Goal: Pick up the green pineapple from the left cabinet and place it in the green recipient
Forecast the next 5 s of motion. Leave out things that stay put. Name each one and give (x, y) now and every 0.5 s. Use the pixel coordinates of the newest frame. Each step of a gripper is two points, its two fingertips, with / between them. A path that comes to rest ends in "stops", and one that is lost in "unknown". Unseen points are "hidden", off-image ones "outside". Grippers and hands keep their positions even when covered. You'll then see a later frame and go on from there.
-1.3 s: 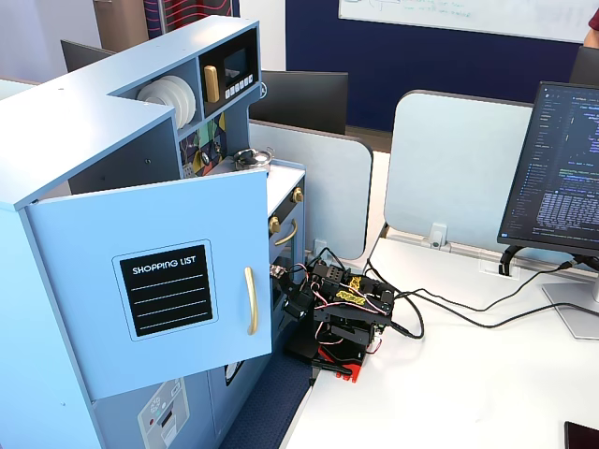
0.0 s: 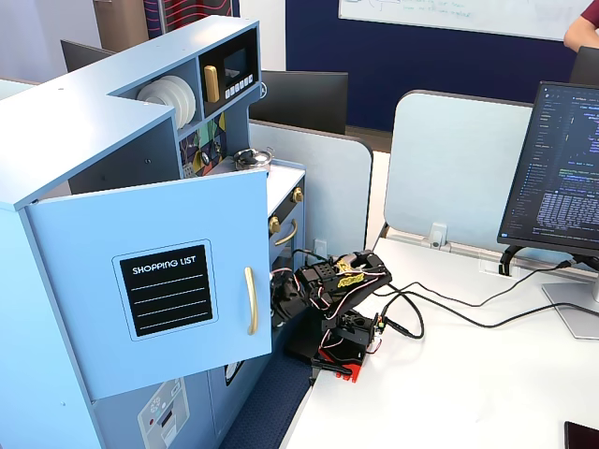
black robot gripper: (233, 323)/(239, 329) (210, 295)/(214, 307) (186, 289)/(191, 308) (169, 288)/(175, 310) (162, 290)/(167, 312) (155, 291)/(159, 314) (151, 296)/(155, 314) (161, 283)/(165, 297) (187, 244)/(191, 258) (215, 208)/(218, 221) (215, 185)/(217, 198)

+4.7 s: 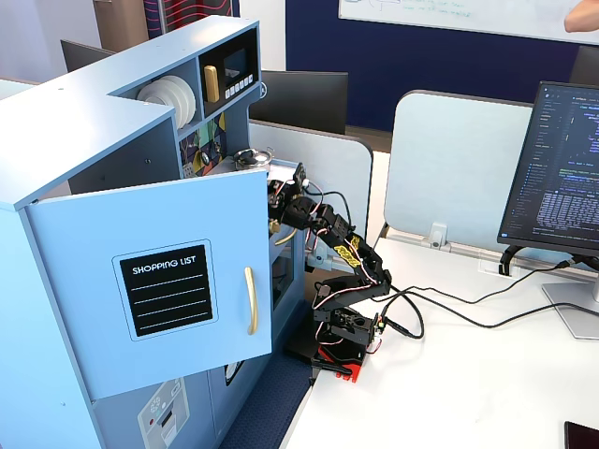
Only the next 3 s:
black robot gripper: (226, 194)/(228, 207) (207, 180)/(209, 192) (195, 173)/(198, 189) (188, 172)/(193, 193) (196, 185)/(200, 206) (213, 208)/(216, 224) (223, 222)/(226, 236)

